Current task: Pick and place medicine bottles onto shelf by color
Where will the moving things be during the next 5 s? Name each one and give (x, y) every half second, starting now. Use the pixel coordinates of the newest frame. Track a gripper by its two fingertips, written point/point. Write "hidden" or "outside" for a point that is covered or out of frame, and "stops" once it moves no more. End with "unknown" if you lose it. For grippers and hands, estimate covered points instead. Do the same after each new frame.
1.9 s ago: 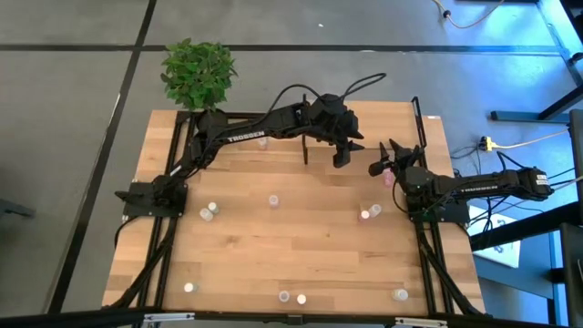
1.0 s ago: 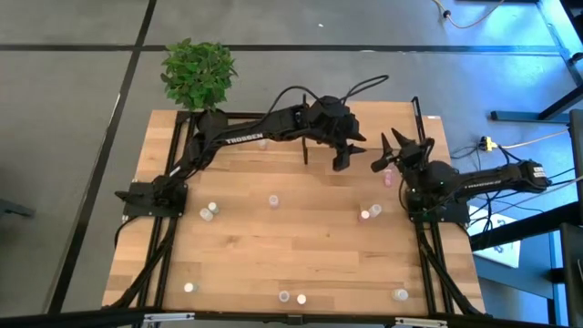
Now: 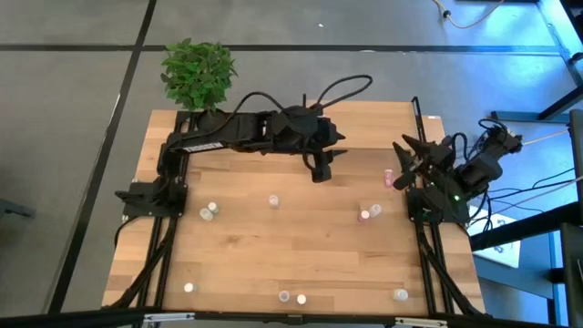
robot's left gripper: (344, 140)/(346, 152) (340, 152)/(341, 163) (340, 152)/(341, 163) (340, 152)/(341, 163) (340, 151)/(341, 162) (332, 146)/(333, 157) stops
robot's right gripper: (393, 145)/(402, 137) (393, 177)/(397, 167) (389, 202)/(390, 194) (389, 207)/(389, 198) (387, 226)/(381, 215) (376, 179)/(378, 175) (377, 176)/(385, 175) (373, 173)/(381, 173) (380, 170)/(390, 170) stops

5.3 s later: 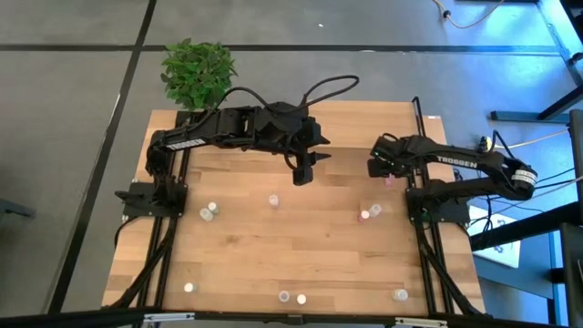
robot's right gripper: (387, 175)/(396, 175) (382, 174)/(391, 173) (381, 177)/(390, 175) (383, 182)/(392, 180) (385, 191)/(394, 188) (386, 183)/(395, 182) (385, 184)/(394, 183) (384, 183)/(393, 182) (383, 184)/(391, 183) (383, 184)/(388, 183) (370, 181)/(375, 179)

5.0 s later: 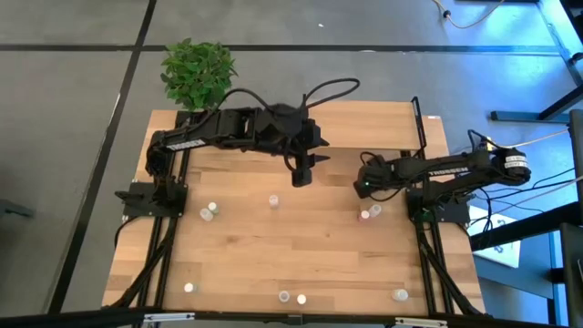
robot's left gripper: (328, 147)/(329, 159) (322, 151)/(322, 162) (310, 159)/(310, 170) (318, 159)/(318, 170) (320, 158)/(320, 169) (320, 159)/(320, 170) stops
robot's right gripper: (370, 181)/(375, 179) (350, 175)/(354, 171) (336, 170)/(339, 165) (327, 171)/(330, 165) (326, 172)/(328, 165) (326, 171)/(328, 165) (326, 171)/(328, 165) (326, 171)/(328, 164) (326, 171)/(328, 164) (324, 174)/(327, 165) (323, 176)/(328, 163)

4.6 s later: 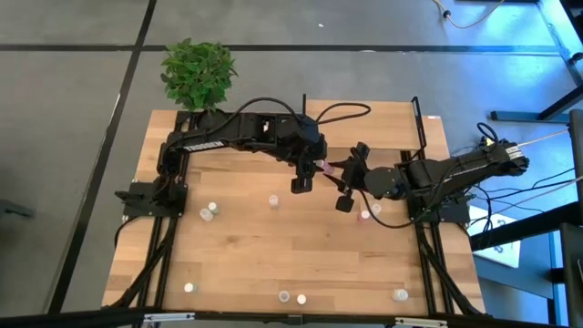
pink medicine bottle: (323, 167) (321, 166) (312, 148) (308, 126) (304, 127) hidden hidden hidden hidden hidden hidden
robot's left gripper: (323, 164)/(323, 170) (319, 163)/(319, 169) (310, 145)/(310, 151) (304, 121)/(305, 127) (298, 140)/(299, 146) (300, 172)/(301, 178) (302, 188)/(302, 193) (309, 192)/(309, 197) (313, 188)/(314, 193) (312, 195)/(313, 200) (313, 198)/(314, 203)
robot's right gripper: (324, 174)/(327, 165) (324, 175)/(328, 163) (338, 169)/(343, 157) (345, 167)/(349, 155) (345, 167)/(350, 155) (346, 170)/(351, 158) (350, 185)/(351, 172) (353, 191)/(353, 178) (357, 204)/(354, 191) stops

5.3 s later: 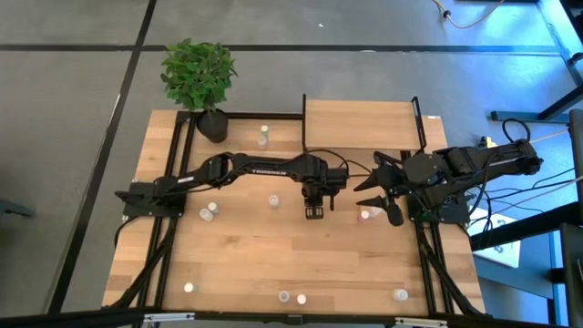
robot's left gripper: (313, 198)/(314, 203) (313, 199)/(314, 204) (311, 201)/(311, 206) (313, 200)/(314, 207) (313, 201)/(314, 209) (314, 195)/(315, 203) (314, 187)/(315, 195) (301, 174)/(303, 182) (282, 169)/(285, 178) (268, 180)/(272, 188) (289, 203)/(292, 211)

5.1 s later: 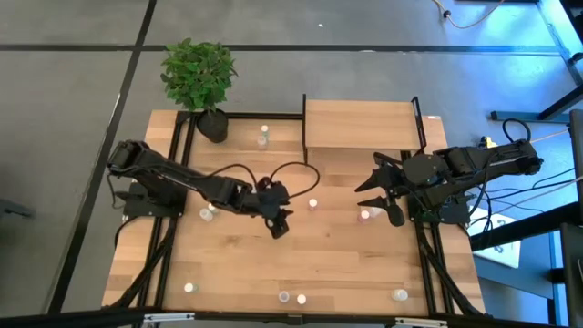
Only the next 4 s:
robot's left gripper: (290, 205)/(293, 213) (293, 209)/(295, 217) (299, 210)/(301, 218) (302, 213)/(303, 221) (306, 202)/(308, 210) (289, 213)/(290, 222) (276, 211)/(277, 219) (272, 197)/(275, 204) (279, 199)/(281, 207)

